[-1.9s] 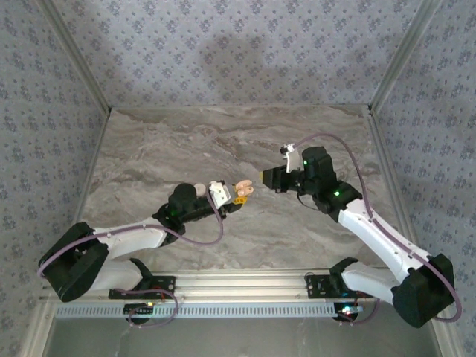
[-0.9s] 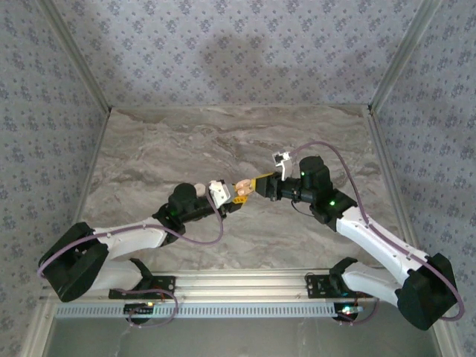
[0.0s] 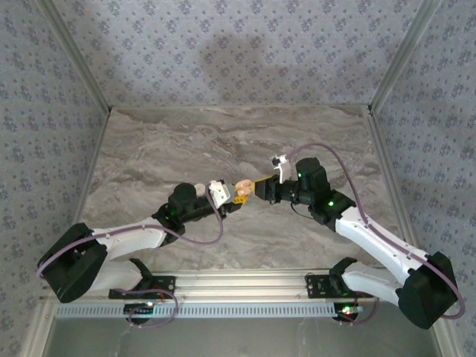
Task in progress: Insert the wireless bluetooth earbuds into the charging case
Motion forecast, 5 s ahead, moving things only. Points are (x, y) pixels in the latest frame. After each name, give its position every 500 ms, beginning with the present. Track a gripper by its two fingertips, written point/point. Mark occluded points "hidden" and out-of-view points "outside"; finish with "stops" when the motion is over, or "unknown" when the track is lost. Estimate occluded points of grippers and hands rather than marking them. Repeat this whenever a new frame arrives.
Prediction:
robot's right gripper: (251, 185)/(255, 184) (248, 190)/(255, 187) (254, 183)/(262, 179) (253, 181)/(257, 180) (252, 185)/(254, 184) (250, 189)/(255, 187) (252, 187)/(254, 186) (246, 190)/(247, 189) (249, 183)/(252, 182) (255, 183)/(261, 181) (253, 180)/(261, 174)

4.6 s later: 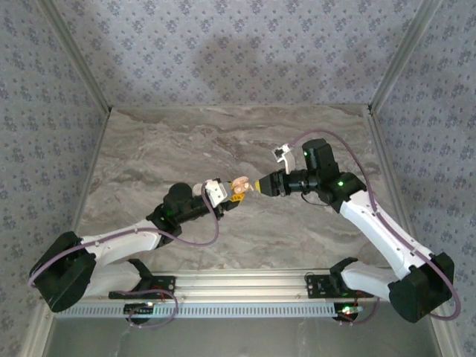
robot's right gripper: (256, 185)/(262, 182) (252, 180)/(260, 174) (248, 184)/(256, 177) (245, 187)/(253, 181) (245, 187)/(251, 183) (248, 186)/(251, 184) (249, 177)/(252, 174) (245, 172)/(248, 169) stops

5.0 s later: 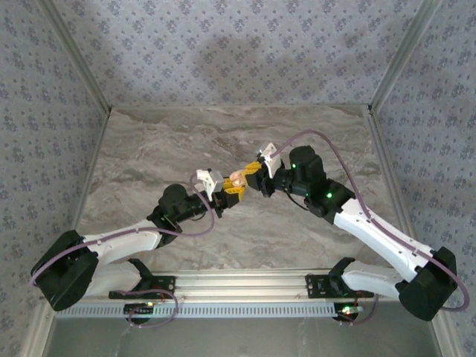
pink charging case: (237, 178) (237, 178) (237, 177) (234, 176) (217, 174) (200, 172) (192, 172) (187, 173) stops
pink earbud: (243, 180) (243, 181) (246, 192) (251, 227) (244, 230) (237, 234) (234, 231) stops
robot's left gripper: (241, 182)/(244, 187) (241, 183)/(243, 187) (241, 182)/(243, 187) (240, 181)/(243, 185) (221, 174)/(225, 178) (202, 177)/(206, 179) (194, 176)/(198, 178) (190, 177)/(194, 179) stops
robot's right gripper: (243, 174)/(246, 170) (242, 176)/(246, 171) (241, 181)/(247, 171) (248, 176)/(256, 165) (252, 195)/(262, 191) (237, 232)/(248, 235) (228, 230)/(237, 232) (228, 220)/(238, 221) (228, 224)/(237, 222) (229, 228)/(237, 226) (229, 229)/(234, 228)

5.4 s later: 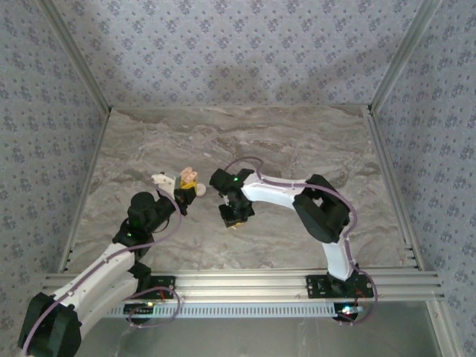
pink charging case: (188, 176) (206, 180) (218, 180) (217, 177) stops
pink earbud: (234, 227) hidden (229, 170) (224, 172) stops
robot's left gripper: (191, 180)/(195, 182) (209, 185)/(213, 188) (220, 184)/(223, 189) (219, 182)/(222, 186) stops
robot's right gripper: (231, 225)/(236, 223) (237, 174)/(241, 173) (230, 168)/(233, 166) (225, 169)/(228, 167) (223, 170)/(226, 168) (223, 172)/(226, 170) (223, 173)/(225, 171) (224, 177)/(228, 174) (227, 176)/(234, 171) (228, 170)/(233, 167) (222, 169)/(228, 164)

